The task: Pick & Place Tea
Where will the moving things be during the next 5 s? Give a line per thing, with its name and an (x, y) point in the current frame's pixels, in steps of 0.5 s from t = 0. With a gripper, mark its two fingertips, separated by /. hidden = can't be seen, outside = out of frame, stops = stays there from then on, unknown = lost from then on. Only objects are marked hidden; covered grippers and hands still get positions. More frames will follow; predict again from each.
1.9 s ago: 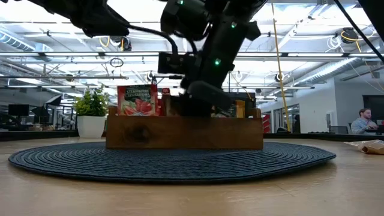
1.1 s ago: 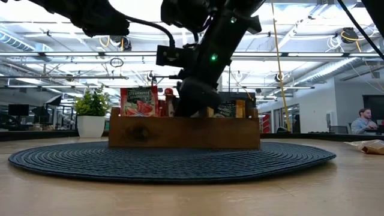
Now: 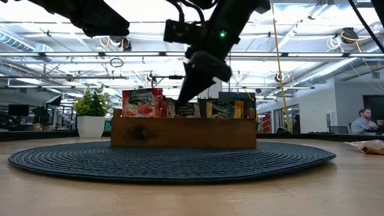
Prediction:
beige vanilla tea packet: (368, 147) (368, 147) (366, 146) (364, 146) (340, 121) (288, 51) (262, 2) hidden hidden hidden hidden
robot's left gripper: (131, 32)/(132, 25) (131, 32)/(132, 25) (131, 32)/(132, 25) (132, 30)/(132, 24) (132, 30)/(133, 23) (132, 30)/(133, 23) (142, 21)/(146, 6) outside outside outside outside
robot's right gripper: (178, 104)/(178, 104) (272, 95)/(272, 96) (383, 155)/outside (380, 175)/outside (379, 172)/(380, 171) (277, 36)/(277, 36) outside outside outside outside outside

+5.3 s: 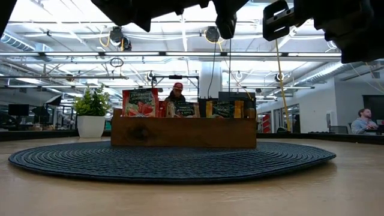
beige vanilla tea packet: hidden hidden hidden hidden (187, 97) (186, 101) (185, 110) (184, 119) stops
robot's left gripper: outside outside outside (187, 32)/(187, 32) (184, 66)/(184, 66) (179, 92)/(179, 92) (176, 94)/(176, 94) (175, 116)/(175, 116) (177, 111)/(177, 111) (177, 108)/(178, 111) (176, 89)/(177, 90)

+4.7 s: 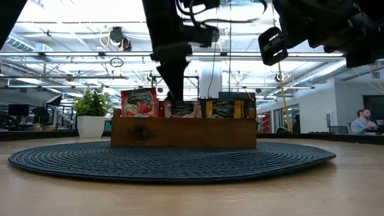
yellow tea packet: (225, 118) (225, 118) (225, 118) (225, 118) (223, 118) (219, 119) (217, 119) stops
robot's left gripper: (177, 96)/(179, 100) (181, 95)/(181, 96) (185, 109)/(185, 109) (182, 126)/(182, 126) (182, 135)/(182, 135) (181, 131)/(181, 131) (179, 124)/(179, 124) (179, 117)/(179, 117) (187, 94)/(188, 97) outside (180, 31)/(179, 21)
robot's right gripper: outside outside outside outside/(269, 2) outside/(269, 3) outside/(269, 3) outside/(269, 3) outside/(269, 3) outside/(269, 3) outside (363, 77)/(337, 91)

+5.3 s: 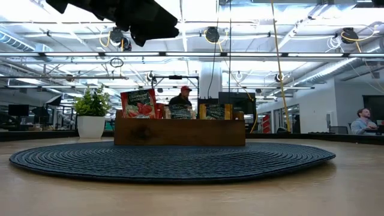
beige vanilla tea packet: hidden hidden hidden hidden (243, 70) (212, 68) (204, 61) (198, 47) (193, 32) (185, 35) (185, 51)
robot's left gripper: (180, 31)/(179, 22) (181, 30)/(180, 19) (183, 26)/(183, 14) (183, 28)/(184, 15) (193, 34)/(197, 20) (206, 56)/(210, 43) (206, 62)/(211, 49) (207, 60)/(210, 54) (198, 22)/(198, 22) (190, 33)/(190, 33) (170, 42)/(170, 42)
robot's right gripper: outside outside outside (357, 119)/(356, 118) (233, 76)/(233, 76) (210, 85)/(210, 85) (203, 76)/(203, 76) (202, 77)/(202, 77) (204, 78)/(206, 77) (199, 57)/(201, 59) (191, 54)/(193, 57)

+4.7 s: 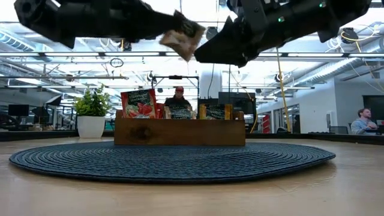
wooden tea box: (180, 130) (180, 130) (180, 130) (181, 130) (180, 130) (179, 130) (179, 130) (179, 130) (179, 130) (179, 130) (189, 130)
round dark blue placemat: (172, 160) (172, 160) (172, 160) (172, 160) (172, 160) (172, 160) (172, 160) (172, 160) (172, 160) (172, 160) (190, 158)
beige vanilla tea packet: (182, 36) (187, 61) (192, 86) (197, 110) (195, 111) (190, 106) (184, 89) (177, 113) (177, 113) (177, 113) (185, 115)
red strawberry tea packet: (139, 108) (140, 109) (140, 110) (141, 112) (141, 112) (141, 111) (140, 110) (140, 110) (140, 110) (140, 110) (154, 110)
robot's left gripper: (184, 22)/(184, 22) (175, 56)/(175, 56) (200, 90)/(200, 91) (199, 96)/(199, 96) (197, 100)/(197, 101) (195, 100)/(196, 102) (186, 66)/(187, 68) (183, 79)/(185, 81) (186, 92)/(186, 92) (183, 107)/(183, 107) (186, 121)/(186, 121)
robot's right gripper: (193, 54)/(195, 58) (190, 55)/(192, 58) (191, 56)/(193, 59) (193, 61)/(194, 64) (193, 60)/(194, 63) (193, 60)/(194, 63) (192, 59)/(194, 62) (193, 58)/(194, 61) (194, 60)/(194, 63) (195, 63)/(196, 66) (195, 64)/(196, 67)

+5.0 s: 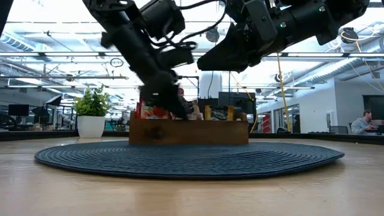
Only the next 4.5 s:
wooden tea box: (189, 130) (189, 130) (189, 130) (191, 130) (195, 131) (193, 131) (193, 131) (199, 131) (190, 131) (184, 130)
round dark blue placemat: (190, 158) (190, 158) (190, 159) (192, 160) (197, 162) (194, 162) (192, 166) (194, 174) (184, 174) (175, 172)
beige vanilla tea packet: (185, 115) (185, 115) (186, 116) (188, 119) (191, 121) (190, 121) (192, 120) (198, 119) (191, 119) (185, 119)
red strawberry tea packet: (154, 110) (155, 110) (155, 111) (156, 113) (158, 114) (156, 113) (155, 113) (157, 113) (149, 111) (144, 110)
yellow tea packet: (219, 120) (219, 120) (219, 120) (222, 120) (227, 119) (225, 119) (227, 119) (235, 119) (228, 119) (219, 119)
robot's left gripper: (186, 121)/(186, 121) (189, 97)/(189, 97) (194, 114)/(194, 114) (193, 124)/(192, 124) (188, 140)/(188, 140) (187, 136)/(187, 136) (187, 146)/(187, 146) (188, 154)/(188, 154) (184, 145)/(184, 145) (185, 129)/(185, 130)
robot's right gripper: (195, 64)/(196, 67) (194, 61)/(195, 65) (207, 34)/(206, 39) (210, 32)/(210, 37) stops

